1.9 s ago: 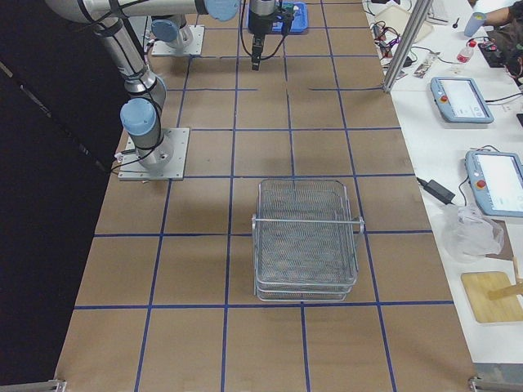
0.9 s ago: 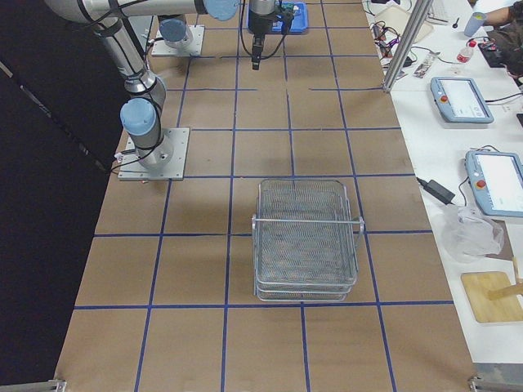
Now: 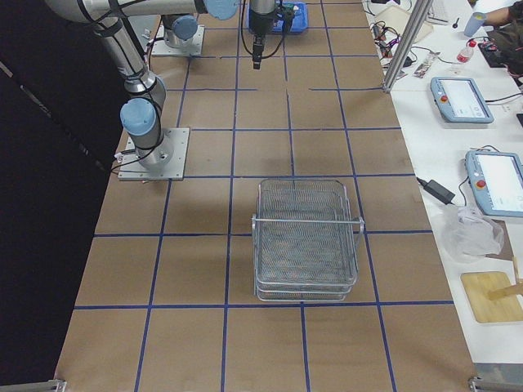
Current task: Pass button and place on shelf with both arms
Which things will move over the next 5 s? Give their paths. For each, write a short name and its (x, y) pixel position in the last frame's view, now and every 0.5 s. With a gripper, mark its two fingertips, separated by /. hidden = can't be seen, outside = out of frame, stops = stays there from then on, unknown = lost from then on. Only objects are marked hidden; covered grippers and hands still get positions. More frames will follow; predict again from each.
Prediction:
robot's left gripper: outside (284, 3)/(269, 4) (286, 14)/(271, 12) (284, 20)/(269, 18) (281, 23)/(269, 22) (281, 21)/(275, 21) (290, 12)/(284, 12) (299, 5)/(293, 4) (297, 8)/(290, 8) (287, 16)/(280, 16) (282, 16)/(274, 16)
robot's right gripper: (260, 53)/(257, 69) (262, 52)/(262, 69) (265, 48)/(269, 65) (262, 45)/(276, 61) (263, 53)/(281, 69) (262, 48)/(283, 60) (262, 40)/(284, 50) (262, 42)/(284, 51) (264, 37)/(287, 46) (267, 35)/(289, 44) (268, 30)/(291, 37)

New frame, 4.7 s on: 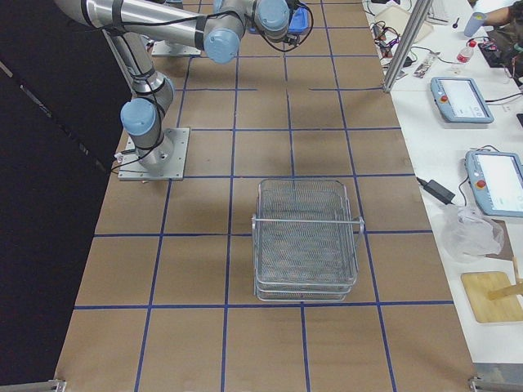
robot's left gripper: (284, 17)/(277, 17) (282, 15)/(274, 15) (282, 15)/(274, 15) (282, 15)/(274, 15) (282, 14)/(274, 15) (282, 14)/(274, 15) (282, 14)/(273, 14) (280, 13)/(272, 13) (280, 13)/(272, 13) (280, 12)/(272, 13) (286, 8)/(265, 9)
robot's right gripper: (267, 34)/(289, 42) (268, 28)/(291, 33) (267, 19)/(291, 21) (265, 17)/(288, 20) (264, 15)/(286, 18) (262, 14)/(285, 17) (263, 10)/(286, 13) (263, 11)/(285, 14) (268, 11)/(281, 13) stops

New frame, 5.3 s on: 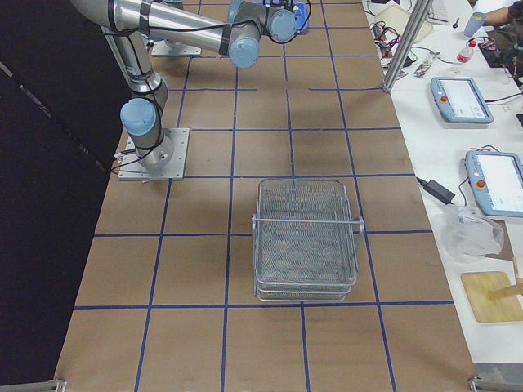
blue and red push button: hidden hidden (293, 89) (290, 118) (284, 160) (283, 184) (284, 193) stops
robot's left gripper: (287, 5)/(266, 6) outside outside outside outside stops
robot's right gripper: (269, 15)/(279, 17) (277, 37)/(287, 40) (290, 72)/(300, 77) (284, 116)/(294, 122) (279, 159)/(289, 166) (279, 181)/(288, 189) (280, 189)/(289, 197) (281, 189)/(290, 197) (277, 183)/(295, 200) (278, 168)/(298, 186) (276, 105)/(284, 125)

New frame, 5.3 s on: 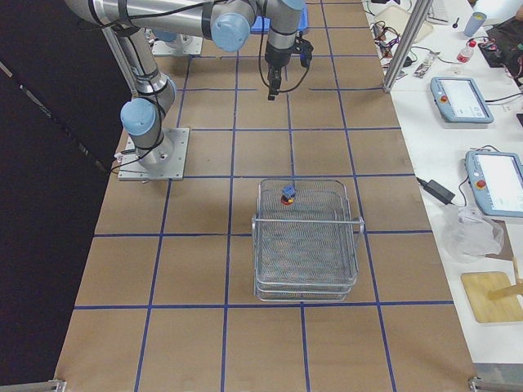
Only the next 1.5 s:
robot's right gripper: (270, 81)/(271, 99) (262, 60)/(260, 76) (260, 60)/(257, 75) (257, 59)/(254, 75)

